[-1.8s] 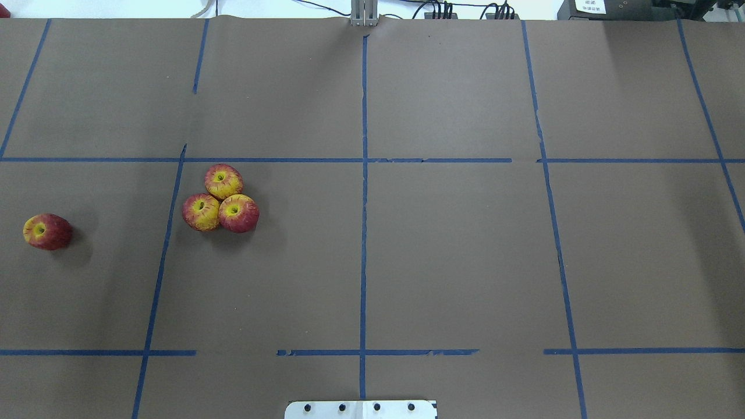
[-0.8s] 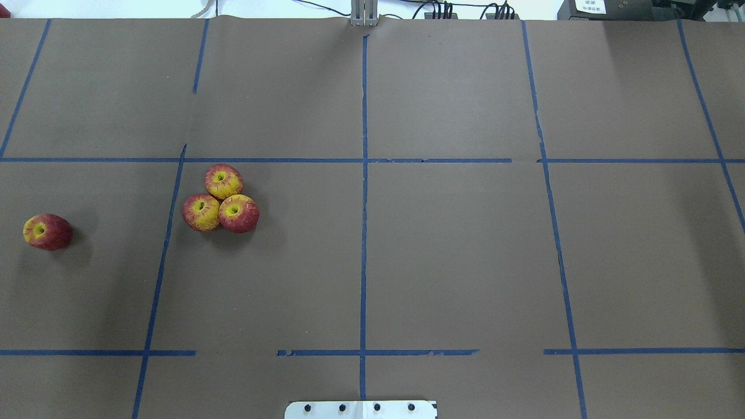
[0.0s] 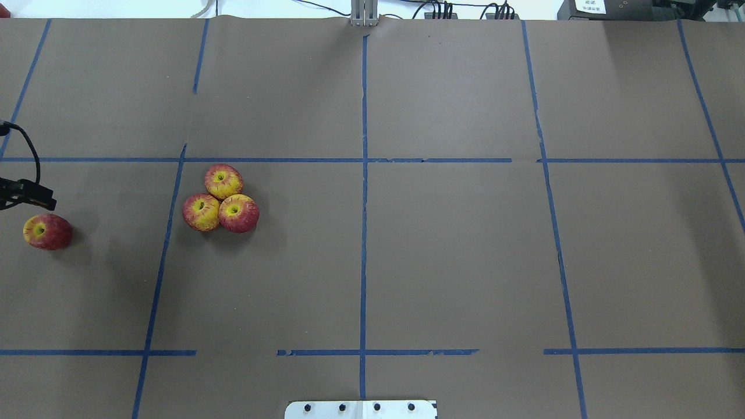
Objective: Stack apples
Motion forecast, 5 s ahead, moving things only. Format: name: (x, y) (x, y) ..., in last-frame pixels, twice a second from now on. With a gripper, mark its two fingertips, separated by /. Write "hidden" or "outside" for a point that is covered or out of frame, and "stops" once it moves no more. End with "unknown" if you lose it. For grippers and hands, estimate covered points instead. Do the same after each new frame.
red and yellow apple: (48, 232) (48, 232) (48, 232) (46, 232) (58, 232) (130, 197) (187, 183) (208, 188) stops
robot's left gripper: (2, 199)/(48, 203) (13, 209)/(59, 214) (19, 219)/(64, 224) (23, 227)/(65, 233) (45, 227)/(78, 231) (116, 194)/(149, 188) (183, 183)/(217, 175) (193, 192)/(227, 185) (193, 195)/(227, 189) (189, 195)/(231, 187) (184, 188)/(229, 180)

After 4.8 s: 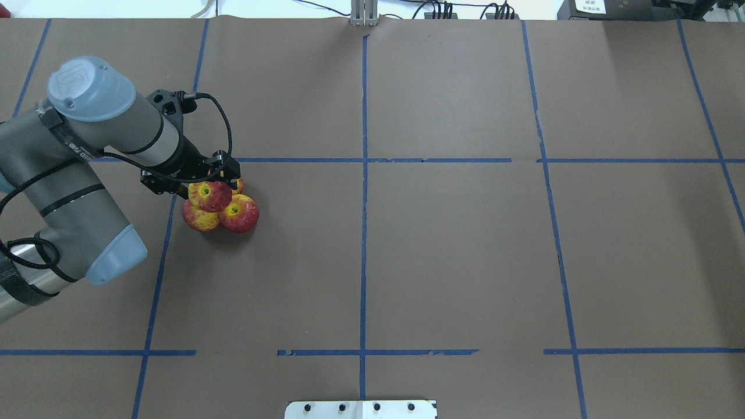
robot's left gripper: (188, 193)/(232, 185) (156, 158)/(203, 149) (59, 130)/(110, 129) outside outside outside outside outside outside stops

